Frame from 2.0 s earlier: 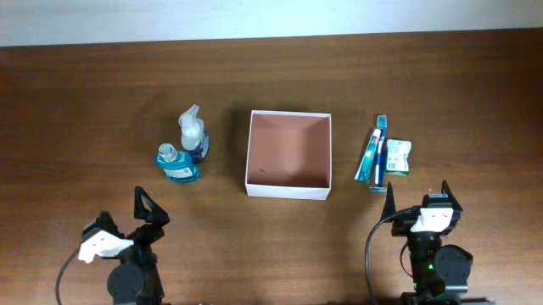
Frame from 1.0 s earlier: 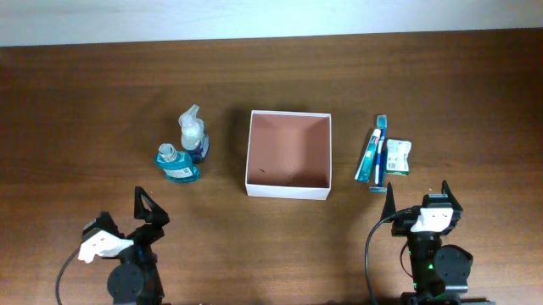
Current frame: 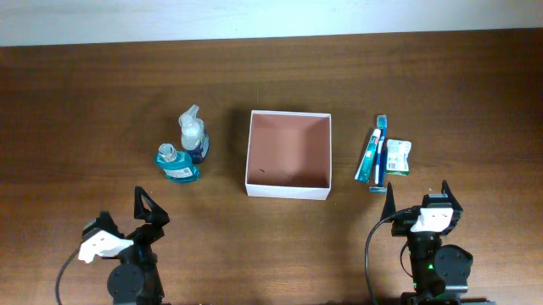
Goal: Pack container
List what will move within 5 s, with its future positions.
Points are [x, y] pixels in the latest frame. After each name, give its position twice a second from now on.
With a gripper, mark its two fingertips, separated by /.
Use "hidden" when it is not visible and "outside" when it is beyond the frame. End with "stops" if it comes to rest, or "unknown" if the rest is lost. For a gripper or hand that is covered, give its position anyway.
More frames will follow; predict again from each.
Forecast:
robot's left gripper: [107, 212]/[139, 188] [127, 203]/[162, 188] [110, 184]/[159, 173] [126, 155]/[173, 143] [144, 158]/[174, 150] [157, 151]/[188, 146] [153, 150]/[183, 146] [159, 153]/[185, 150] [164, 153]/[181, 151] stops

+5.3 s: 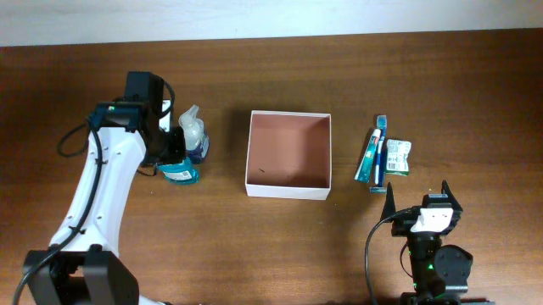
teal mouthwash bottle: [176, 166] [174, 155] [200, 145] [232, 129] [252, 121] [263, 117] [270, 116] stops
robot's left gripper: [163, 158]/[178, 156] [161, 144]/[174, 142] [188, 130]/[201, 130] [223, 115]/[237, 117] [235, 97]/[249, 97] [260, 96]/[273, 96] [261, 97]/[274, 97] [268, 100]/[280, 100] stops

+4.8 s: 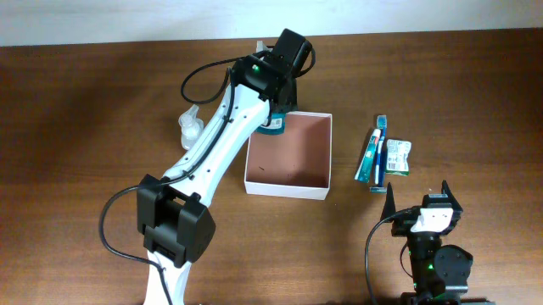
robot's left gripper: [265, 99]/[278, 99] [265, 104]/[277, 103] [260, 104]/[276, 103] [253, 104]/[274, 103] [246, 90]/[274, 90] [248, 127]/[248, 127] [237, 141]/[237, 141] [229, 157]/[229, 157] [228, 170]/[228, 170] [231, 169]/[231, 169] [234, 164]/[234, 164]

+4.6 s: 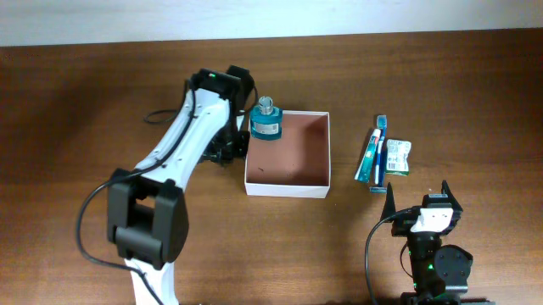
robot's left gripper: [228, 166]/[228, 166] [236, 163]/[236, 163] [222, 172]/[222, 172] [229, 174]/[229, 174] [241, 174]/[241, 174] [239, 177]/[239, 177] [242, 179]/[242, 179] [247, 181]/[247, 181] [248, 182]/[248, 182] [237, 176]/[238, 176] [181, 140]/[205, 141]

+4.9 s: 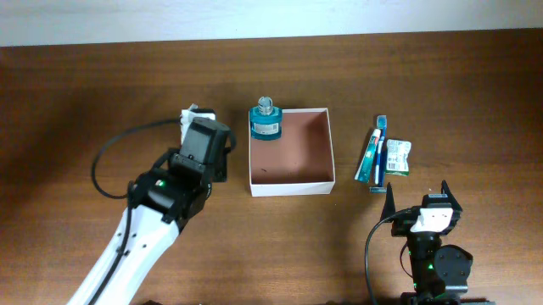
robot's left gripper: [197, 150]/[205, 150] [152, 123]/[201, 126] [172, 118]/[214, 127] [174, 121]/[214, 129] [171, 116]/[209, 123] [176, 114]/[208, 120] [179, 117]/[209, 123] [184, 119]/[203, 122] [184, 119]/[200, 122] [183, 121]/[198, 123] [182, 125]/[196, 126]

